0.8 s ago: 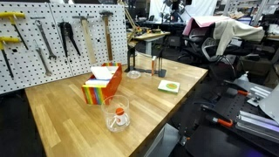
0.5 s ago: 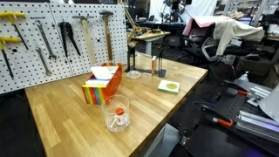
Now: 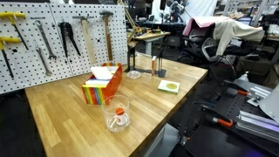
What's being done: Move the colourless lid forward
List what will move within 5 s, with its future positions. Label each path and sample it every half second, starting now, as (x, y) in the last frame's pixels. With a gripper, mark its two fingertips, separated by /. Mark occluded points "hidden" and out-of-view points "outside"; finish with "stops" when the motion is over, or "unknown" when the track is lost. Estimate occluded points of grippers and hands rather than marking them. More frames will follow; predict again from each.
gripper: (161, 8)/(149, 13) (150, 18)/(139, 23) (145, 18)/(133, 22) (135, 36)/(123, 40) (135, 46)/(124, 51) (137, 56)/(127, 62) (137, 61)/(126, 66) (137, 65)/(126, 69) (139, 65)/(128, 69) (138, 67)/(126, 71) (137, 67)/(125, 71)

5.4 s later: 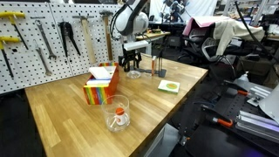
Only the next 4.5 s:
clear round lid: (134, 75) (134, 75) (134, 74) (134, 73) (137, 70) (149, 70) (151, 82) (154, 89) (154, 96) (153, 102)
gripper: (137, 68)/(126, 71) (138, 69)/(127, 73) (137, 71)/(130, 74) (135, 70)/(131, 71) (136, 66)/(132, 68) (150, 65)/(146, 67) (151, 78)/(147, 81) (155, 85)/(152, 88) (153, 90)/(151, 94) (150, 82)/(142, 90)

